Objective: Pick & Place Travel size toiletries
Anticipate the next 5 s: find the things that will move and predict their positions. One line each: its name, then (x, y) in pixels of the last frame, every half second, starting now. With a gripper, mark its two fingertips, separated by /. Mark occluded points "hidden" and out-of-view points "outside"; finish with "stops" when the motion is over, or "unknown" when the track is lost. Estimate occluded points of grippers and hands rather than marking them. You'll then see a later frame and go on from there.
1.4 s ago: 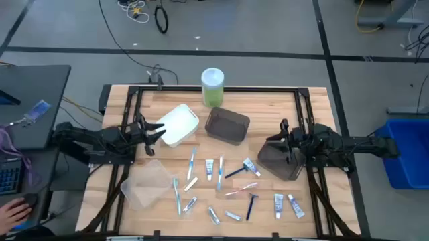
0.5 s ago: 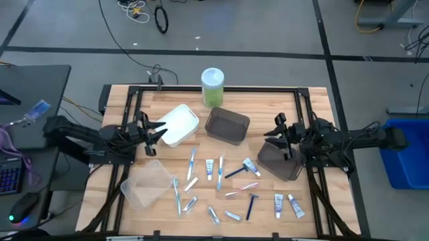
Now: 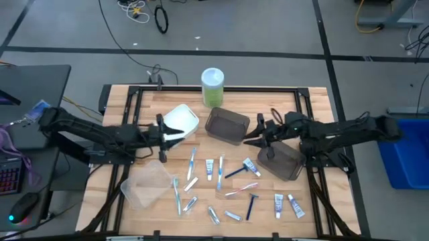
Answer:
robot's left gripper: (186, 133)/(186, 139) (201, 140)/(202, 145) (203, 141)/(204, 146) (203, 151)/(204, 156) (207, 152)/(208, 157) (199, 174)/(201, 180) (196, 178)/(199, 184) (194, 178)/(197, 183) (203, 176)/(204, 179) (172, 163)/(174, 166) (153, 180)/(156, 183)
robot's right gripper: (243, 143)/(242, 139) (238, 148)/(237, 144) (238, 148)/(237, 144) (237, 144)/(237, 141) (236, 127)/(237, 124) (237, 119)/(238, 116) (237, 121)/(239, 118) (238, 122)/(239, 120) stops

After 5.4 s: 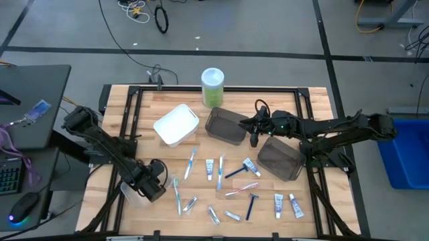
robot's left gripper: (153, 180)/(156, 183) (156, 178)/(158, 180) (158, 176)/(161, 181) (176, 180)/(178, 186) (193, 160)/(195, 167) (202, 161)/(204, 167) (206, 177)/(208, 183) (208, 166)/(212, 171) (207, 167)/(212, 170) (209, 164)/(213, 167) (209, 155)/(214, 161)

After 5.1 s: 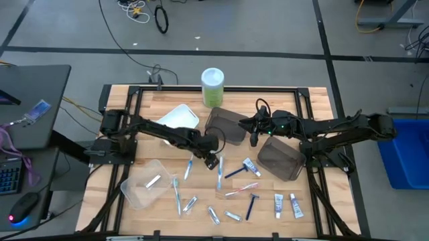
robot's left gripper: (208, 156)/(214, 162) (206, 160)/(212, 167) (206, 161)/(207, 163) (183, 133)/(185, 136) (172, 128)/(175, 131) (174, 125)/(179, 129) (187, 125)/(189, 130) (181, 130)/(183, 136) (189, 139)/(189, 145) stops
robot's right gripper: (239, 124)/(240, 121) (239, 124)/(240, 122) (239, 124)/(240, 122) (239, 125)/(240, 122) (239, 125)/(240, 123) (239, 125)/(240, 123) (238, 134)/(239, 130) (233, 159)/(232, 154) (227, 167)/(226, 159) (238, 179)/(237, 171) (238, 177)/(237, 173)

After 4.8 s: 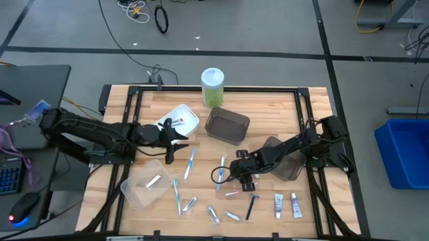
robot's right gripper: (238, 179)/(237, 171) (237, 176)/(237, 176) (224, 118)/(224, 117) (222, 123)/(222, 122) (222, 132)/(224, 125) (215, 155)/(215, 147) (226, 188)/(225, 183) (234, 198)/(233, 192) (271, 193)/(275, 188) (268, 196)/(273, 190) (256, 198)/(261, 192)

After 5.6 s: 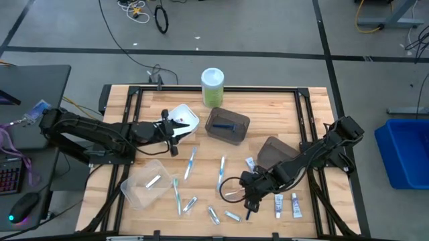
wrapped red toothbrush: (241, 189) (241, 189) (241, 189) (241, 189) (242, 183) (273, 163) hidden hidden (279, 161) stops
robot's left gripper: (190, 125)/(192, 132) (192, 132)/(193, 138) (192, 130)/(193, 136) (192, 130)/(193, 136) (192, 130)/(193, 136) (192, 130)/(193, 136) (192, 130)/(193, 136) (192, 130)/(193, 136) (192, 130)/(193, 136) (204, 148)/(204, 154) (207, 172)/(208, 178)
robot's right gripper: (244, 197)/(246, 188) (233, 181)/(236, 170) (236, 193)/(236, 182) (238, 191)/(238, 185) (235, 184)/(235, 184) (269, 152)/(269, 152) (278, 158)/(278, 157) (271, 163)/(272, 159) (245, 159)/(245, 155) (236, 152)/(236, 148) (230, 138)/(230, 134)

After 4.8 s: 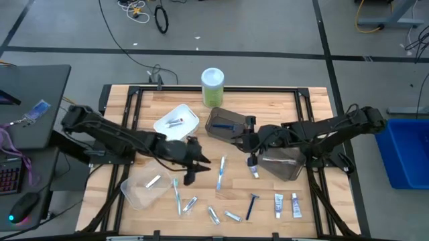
robot's left gripper: (211, 163)/(211, 169) (199, 188)/(201, 193) (192, 199)/(195, 203) (192, 197)/(195, 201) (194, 196)/(196, 201) (193, 196)/(194, 203) (195, 194)/(195, 198) (200, 185)/(201, 188) (179, 171)/(181, 174) (151, 176)/(153, 179) (149, 184)/(152, 187)

